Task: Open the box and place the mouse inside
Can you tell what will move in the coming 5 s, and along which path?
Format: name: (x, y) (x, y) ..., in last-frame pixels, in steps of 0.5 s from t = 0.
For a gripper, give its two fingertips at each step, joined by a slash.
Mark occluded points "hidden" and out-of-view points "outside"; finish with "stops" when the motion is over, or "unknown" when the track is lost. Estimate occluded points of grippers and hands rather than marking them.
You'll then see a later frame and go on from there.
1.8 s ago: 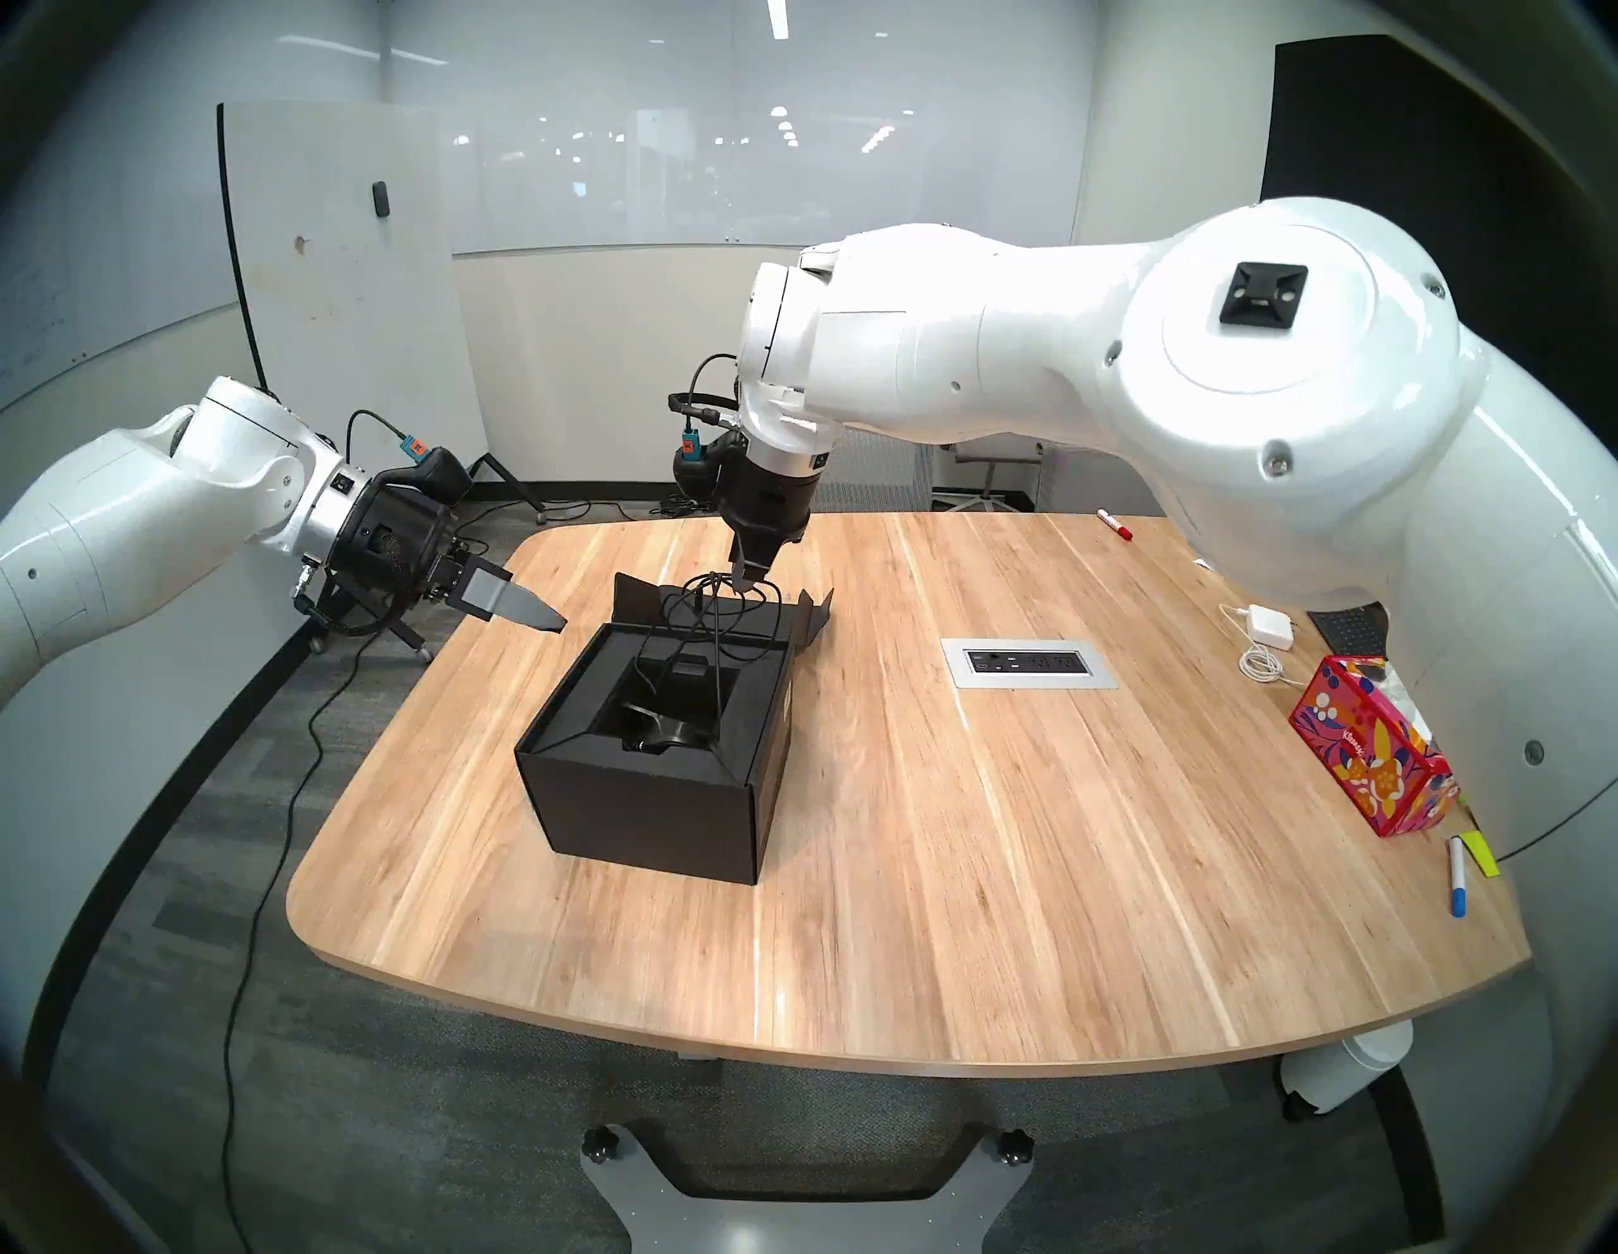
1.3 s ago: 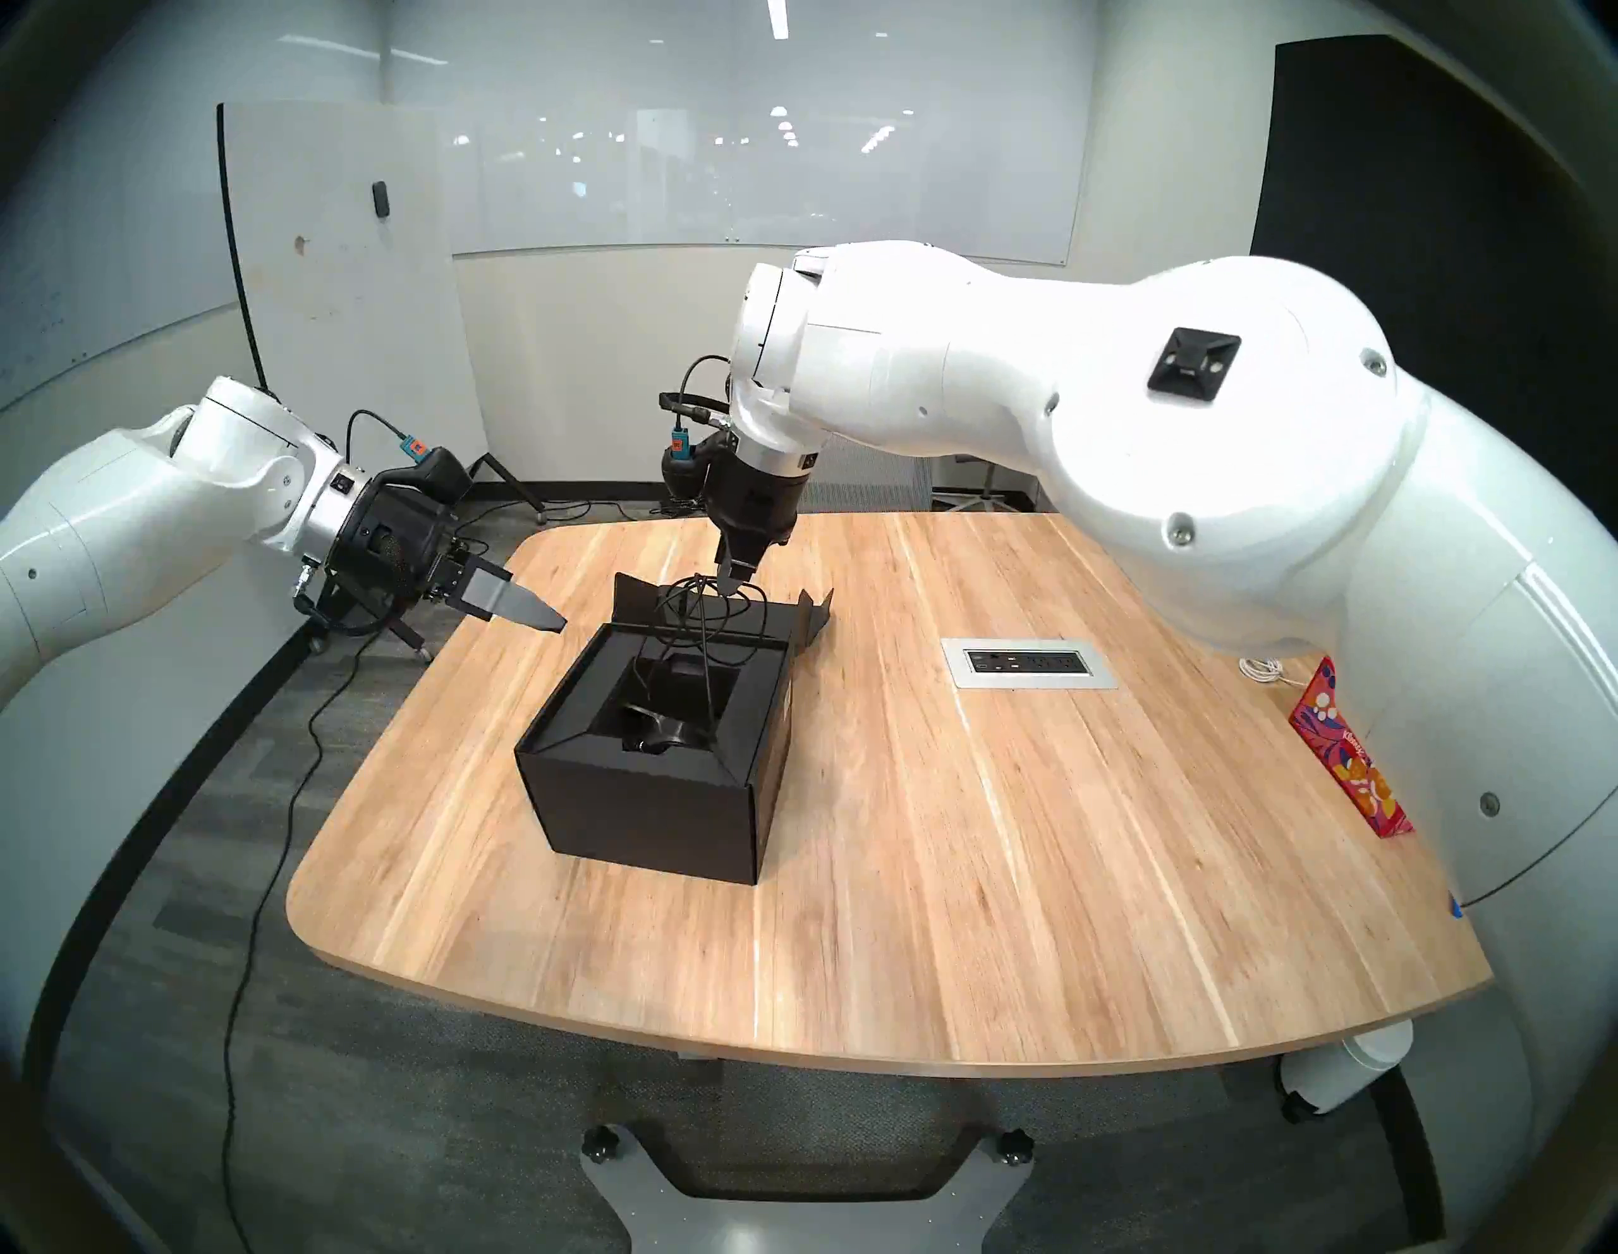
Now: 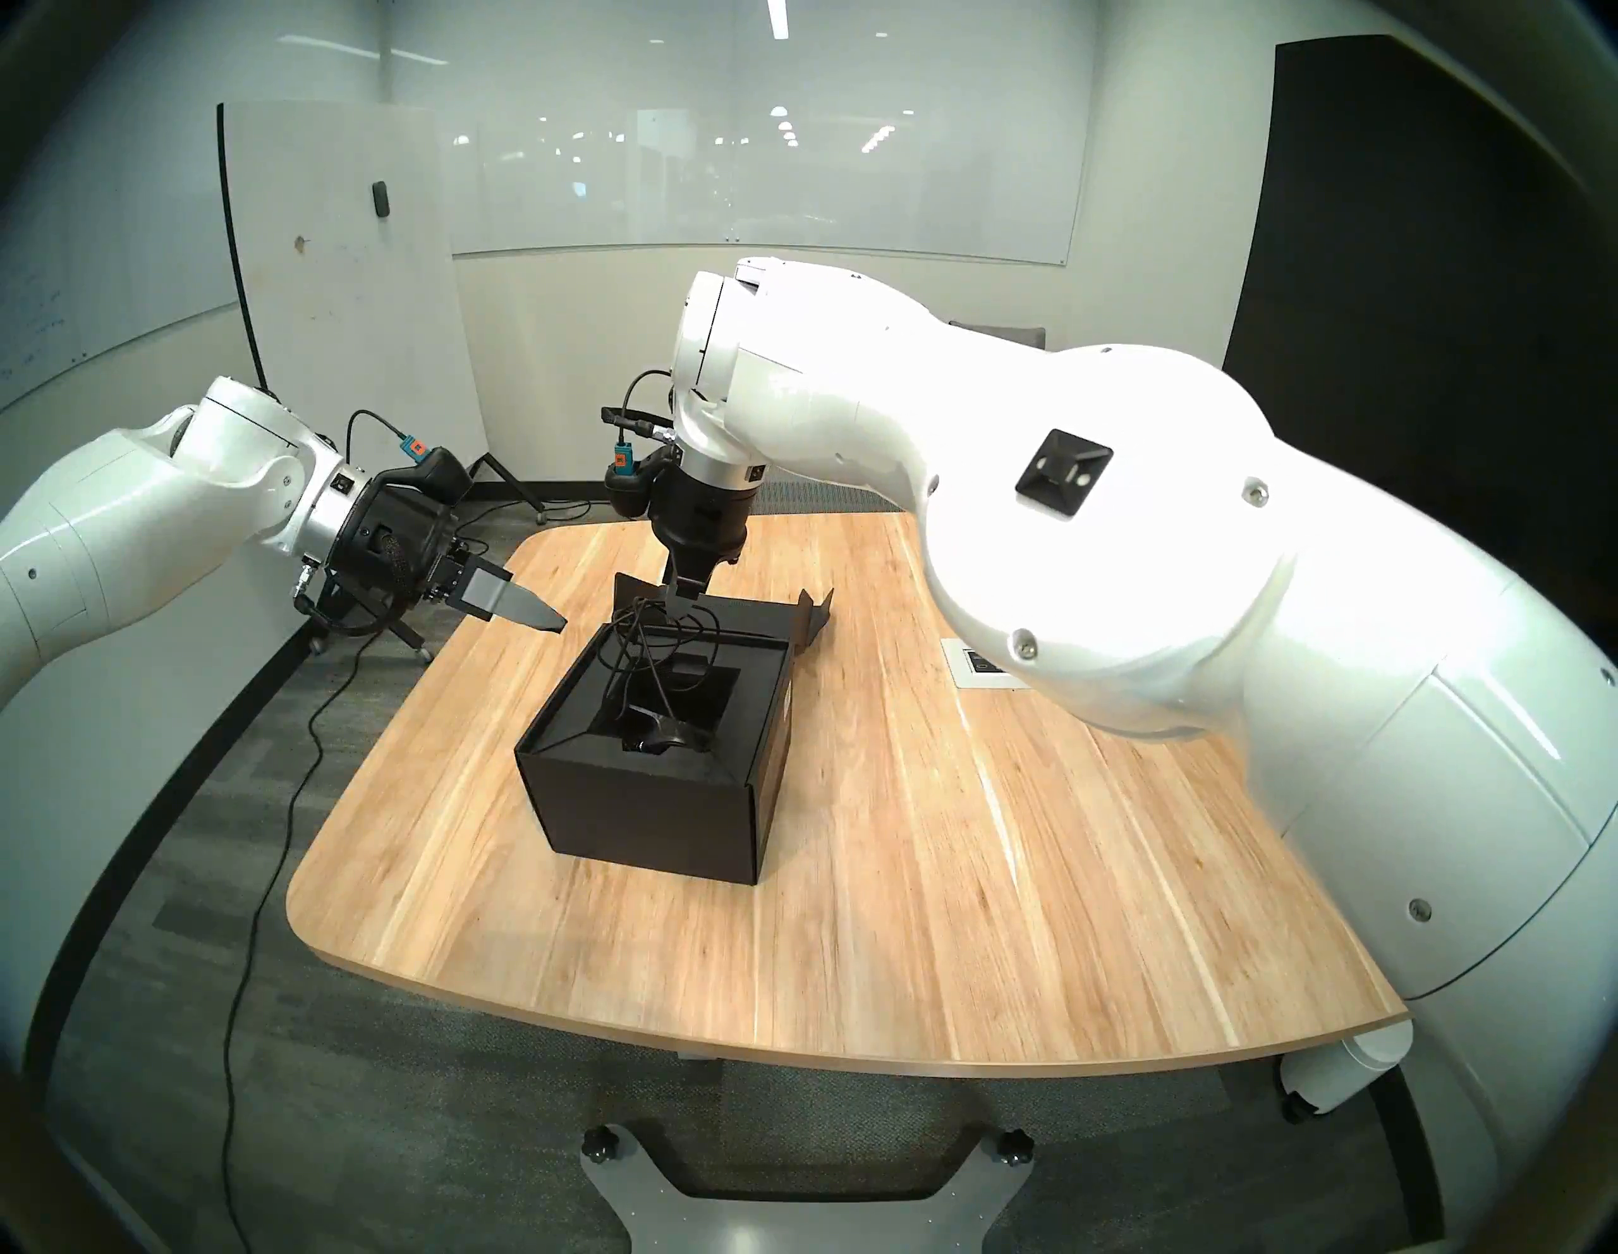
black coiled mouse cable: (660, 647) (660, 680) stops
robot's right gripper: (677, 614)/(676, 616) (666, 624)/(665, 629) (688, 589)/(674, 642) (694, 545)/(674, 602) (689, 565)/(663, 624) (698, 594)/(669, 655) (708, 612)/(675, 675) (716, 648)/(681, 712) (765, 706)/(728, 776) (794, 720)/(751, 796) (797, 710)/(752, 787)

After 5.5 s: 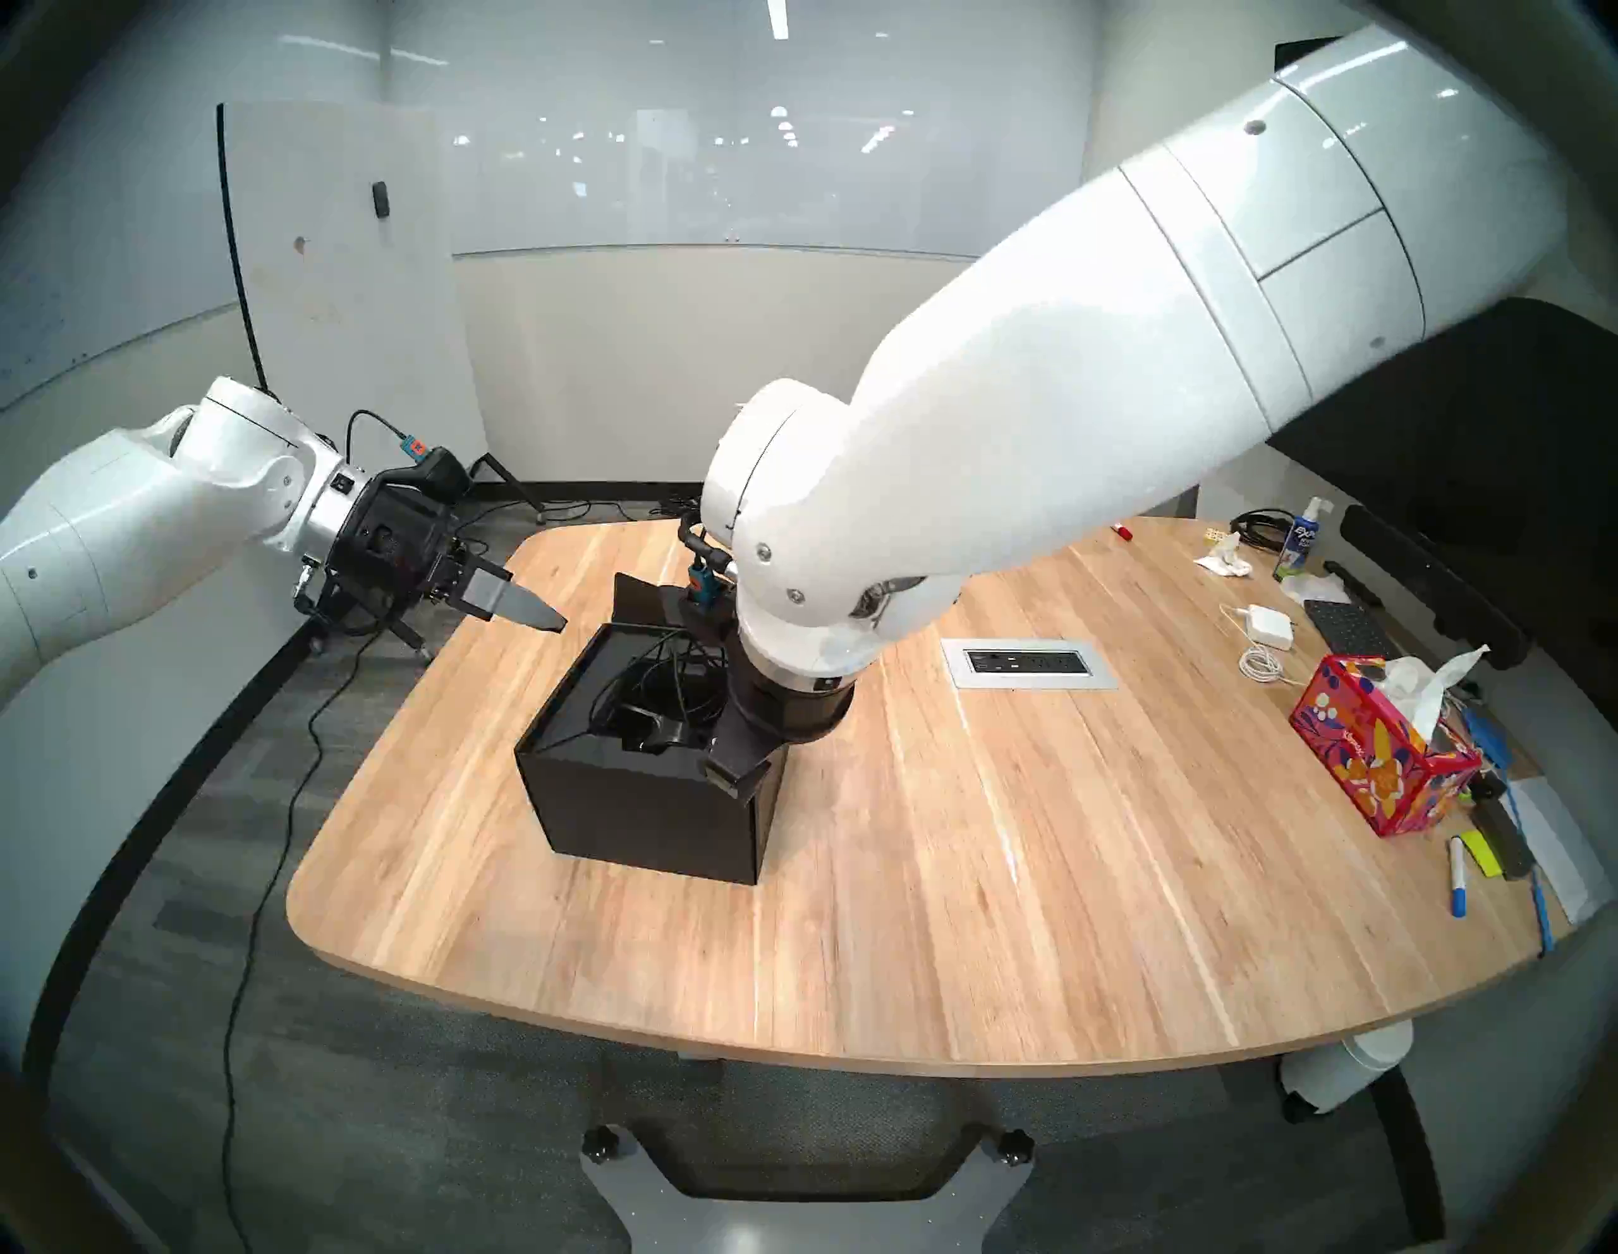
robot's right gripper: (802, 707)/(746, 782) (800, 699)/(732, 779) (835, 714)/(755, 787) (841, 707)/(758, 776) (843, 700)/(760, 767) (874, 692)/(790, 761) (954, 714)/(866, 784) (1007, 697)/(915, 758) (1115, 722)/(1025, 777) (1193, 731)/(1108, 785) (1172, 695)/(1099, 754)

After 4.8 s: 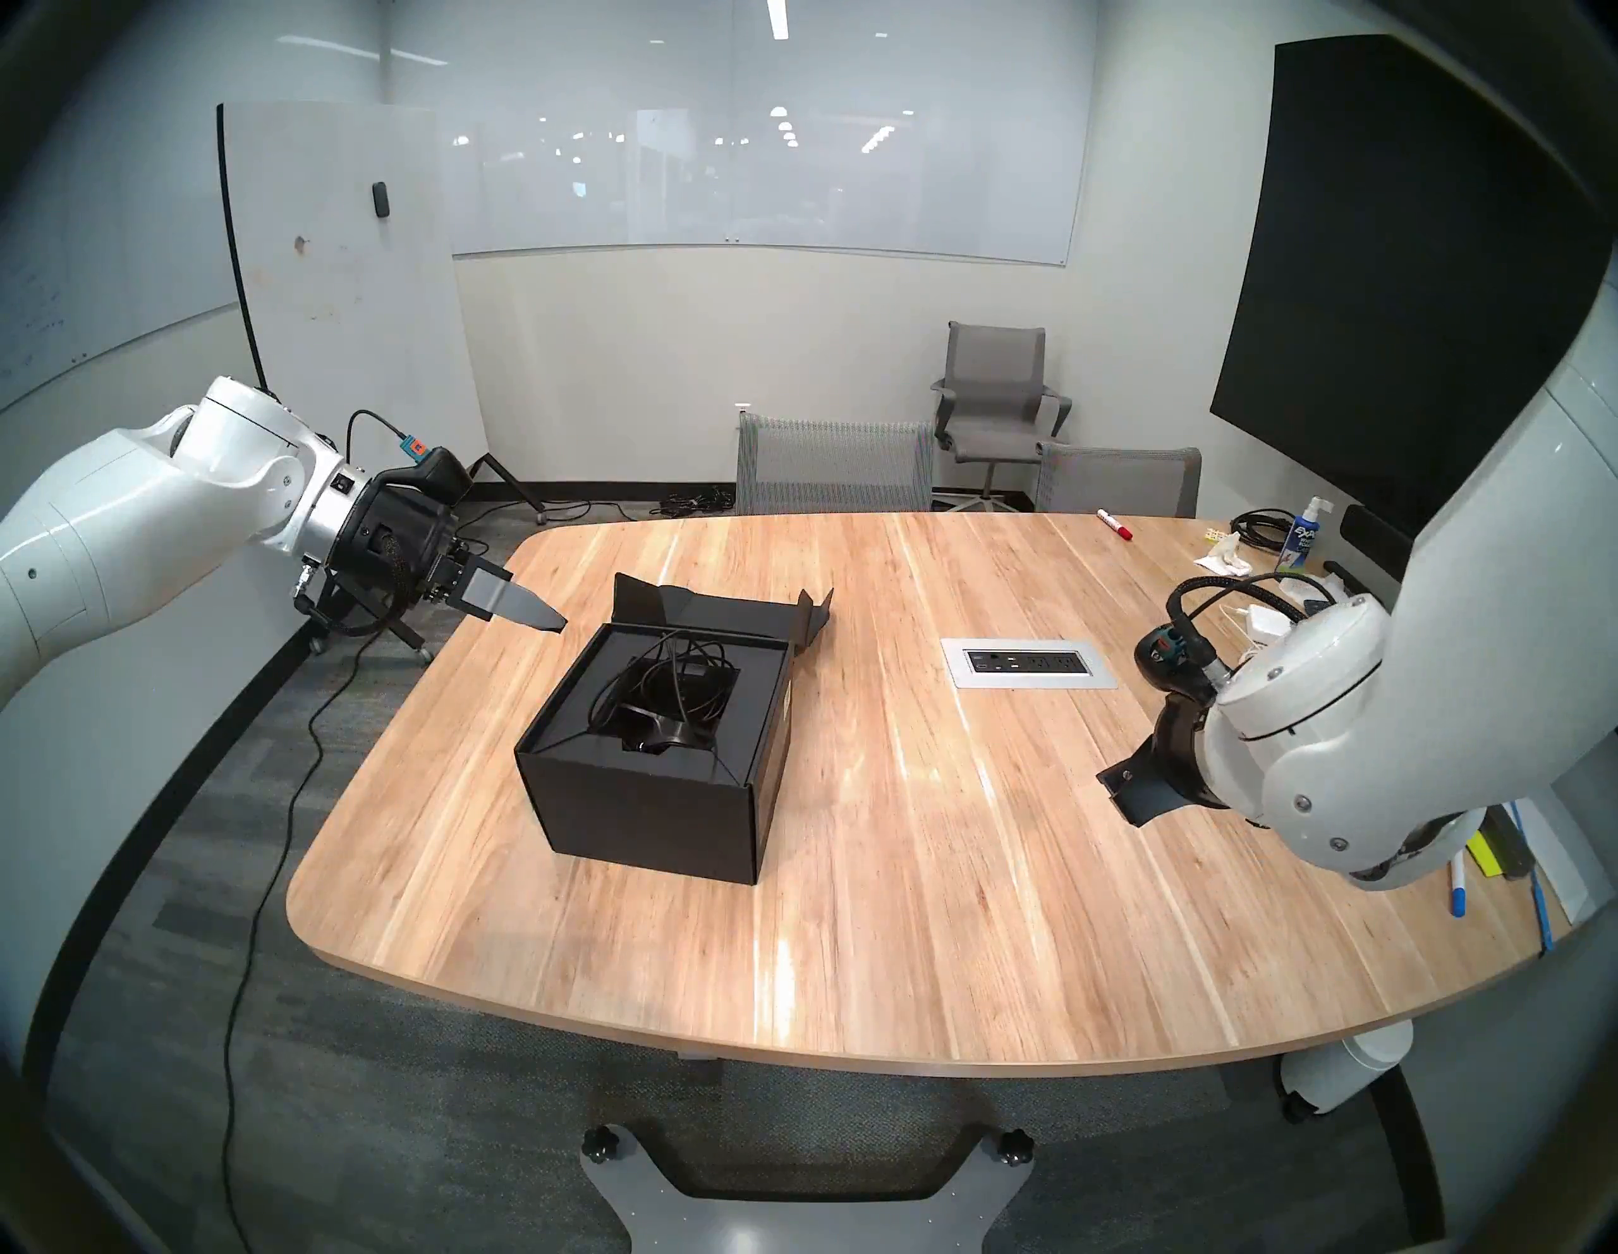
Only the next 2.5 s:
robot's right gripper: (1205, 718)/(1125, 773) (1121, 684)/(1057, 751) (1049, 698)/(993, 769) (1006, 706)/(954, 775) (991, 724)/(938, 793) (991, 727)/(936, 800)

